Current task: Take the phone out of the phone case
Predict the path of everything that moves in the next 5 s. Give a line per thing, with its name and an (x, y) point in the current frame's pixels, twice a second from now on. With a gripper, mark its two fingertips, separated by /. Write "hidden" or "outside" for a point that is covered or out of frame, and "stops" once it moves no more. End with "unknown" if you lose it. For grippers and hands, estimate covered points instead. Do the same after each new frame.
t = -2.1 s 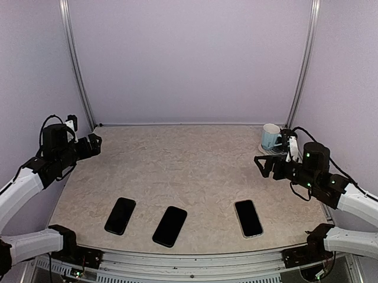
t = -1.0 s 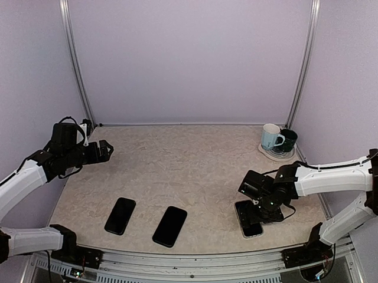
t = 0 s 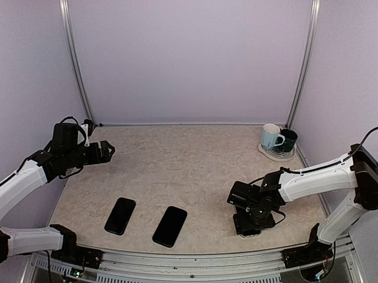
black phone with silver edge: (247, 218) (245, 216) (232, 207) (216, 188) (213, 182) (211, 179) (207, 174) (204, 152) (216, 142) (227, 132) (238, 125)
clear phone case: (247, 219) (245, 217) (232, 208) (216, 189) (213, 183) (211, 180) (207, 174) (203, 153) (215, 143) (227, 133) (238, 125)
robot's left gripper: (94, 153)/(114, 150) (102, 155)/(121, 152) (136, 170)/(151, 166) (174, 175)/(187, 169) (193, 173)/(202, 169) (199, 170)/(200, 170) (192, 163)/(194, 162) (187, 144)/(188, 143) (203, 116)/(204, 114) (214, 113)/(215, 112) (218, 113)/(218, 112)
robot's right gripper: (238, 231)/(260, 226) (240, 229)/(258, 225) (227, 220)/(243, 212) (215, 204)/(230, 193) (213, 201)/(227, 188) (211, 198)/(225, 186) (220, 171)/(238, 162) (235, 151)/(243, 149) (251, 134)/(250, 137) (260, 131)/(254, 133) (257, 133)/(256, 133)

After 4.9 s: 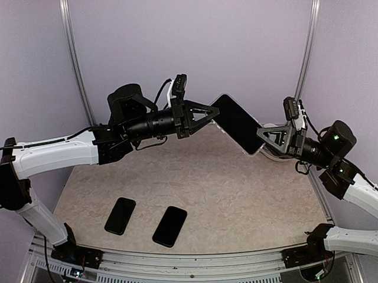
black phone with silver edge: (237, 124) (240, 132) (243, 136) (244, 138) (245, 138) (247, 138) (249, 137) (248, 136) (239, 136) (232, 134) (230, 132)
clear phone case: (237, 124) (240, 132) (243, 136) (244, 138) (245, 138) (247, 138) (248, 137) (247, 136) (239, 136) (232, 135) (229, 133)
robot's left gripper: (217, 113)/(218, 112) (217, 127)/(215, 121) (215, 127)/(211, 125) (214, 128)/(212, 127) (214, 130)/(213, 130) (217, 130)/(215, 130) (217, 129)/(215, 129) (215, 127)/(212, 127) (204, 128)/(203, 128) (196, 129)/(195, 129) (191, 134)/(189, 134)
robot's right gripper: (258, 131)/(256, 132) (261, 140)/(260, 140) (266, 143)/(265, 143) (267, 145)/(265, 146) (269, 146)/(267, 147) (273, 146)/(270, 147) (274, 145)/(272, 145) (274, 142)/(271, 143) (264, 141)/(261, 143) (256, 139)/(253, 141) (255, 137)/(252, 139)

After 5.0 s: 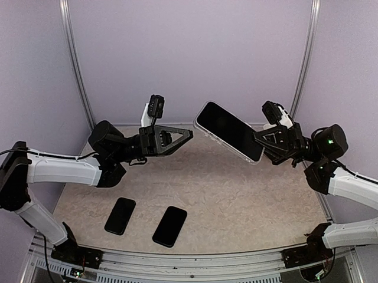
black phone with silver edge: (230, 132) (230, 133) (220, 157) (216, 162) (213, 170) (214, 173) (214, 174) (216, 180) (218, 182) stops
clear phone case: (229, 133) (230, 133) (220, 157) (216, 162) (213, 169) (214, 172) (214, 173) (215, 179) stops
robot's left gripper: (191, 134)/(189, 134) (189, 147)/(188, 144) (152, 138)/(148, 142) (178, 144)/(172, 150) (192, 153)/(190, 156) (192, 155)/(189, 159) (189, 156)/(188, 158) (191, 168)/(188, 168) (192, 170)/(189, 170) (192, 169)/(189, 169) (189, 167)/(187, 168)
robot's right gripper: (255, 137)/(252, 139) (259, 136)/(257, 137) (244, 157)/(243, 157) (240, 161)/(239, 160) (236, 167)/(234, 166) (236, 170)/(235, 169) (236, 170)/(235, 169) (239, 174)/(237, 173) (241, 175)/(239, 174) stops

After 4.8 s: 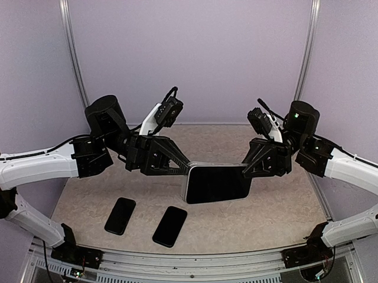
black phone with silver edge: (219, 183) (222, 183) (214, 176) (202, 161) (196, 155) (198, 154) (198, 152) (198, 150) (197, 150) (195, 149) (194, 151)
clear phone case: (216, 181) (217, 178) (211, 173) (202, 160) (196, 157) (197, 156) (198, 155) (198, 153) (196, 153) (194, 153) (193, 155)
robot's left gripper: (192, 169)/(189, 169) (189, 162)/(186, 163) (186, 151)/(178, 156) (141, 137)/(138, 140) (163, 146)/(166, 139) (165, 145)/(168, 133) (164, 155)/(167, 143) (167, 152)/(169, 140) (168, 148)/(169, 136) (173, 145)/(172, 138) (175, 146)/(175, 143)
robot's right gripper: (244, 175)/(241, 174) (246, 174)/(243, 173) (238, 170)/(235, 169) (225, 158)/(224, 158) (215, 154)/(215, 155) (218, 152)/(218, 154) (218, 149)/(218, 151) (218, 148)/(218, 150) (218, 149)/(217, 151) stops

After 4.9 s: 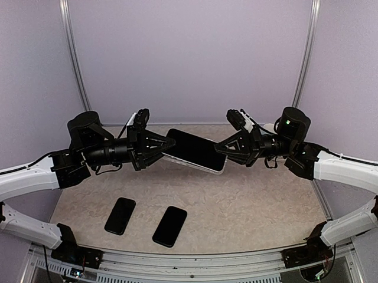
black phone with silver edge: (194, 150) (193, 157) (180, 145) (187, 130) (201, 122) (213, 126) (217, 129) (217, 128) (217, 128) (220, 128) (222, 131)
clear phone case: (194, 154) (191, 160) (179, 150) (187, 136) (201, 128) (213, 131) (217, 133) (217, 132) (217, 131) (217, 161) (216, 176)
robot's left gripper: (174, 146)/(174, 143) (174, 152)/(174, 150) (163, 147)/(163, 145) (169, 129)/(169, 127) (189, 126)/(189, 124) (202, 130)/(202, 128) (204, 133)/(204, 131) (206, 132)/(206, 130) (207, 132)/(206, 130) (210, 133)/(210, 131) (211, 133)/(211, 131)
robot's right gripper: (215, 149)/(215, 151) (217, 142)/(211, 159) (224, 140)/(228, 157) (242, 148)/(250, 163) (234, 154)/(242, 166) (223, 142)/(230, 152) (215, 136)/(221, 143) (212, 136)/(217, 142) (212, 135)/(217, 140) (214, 135)/(220, 141) (219, 134)/(224, 141)

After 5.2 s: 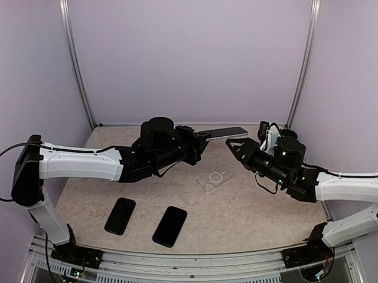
black phone with silver edge: (222, 133) (204, 141) (197, 155) (191, 169) (186, 181) stops
robot's left gripper: (209, 136)/(209, 134) (191, 142)/(191, 140) (173, 150)/(173, 150) (176, 169)/(176, 168) (175, 176)/(178, 175) (171, 172)/(179, 170) (153, 163)/(168, 167) (133, 187)/(158, 193) (144, 218)/(169, 228) (154, 233)/(178, 244) (157, 233)/(177, 241)
robot's right gripper: (228, 141)/(233, 147) (250, 154)/(258, 161) (250, 167)/(260, 170) (250, 174)/(259, 175) (250, 176)/(259, 177) (255, 180)/(264, 181) (252, 180)/(264, 182) (245, 180)/(261, 181) (239, 183)/(256, 184) (239, 185)/(255, 185) (239, 186)/(255, 186)

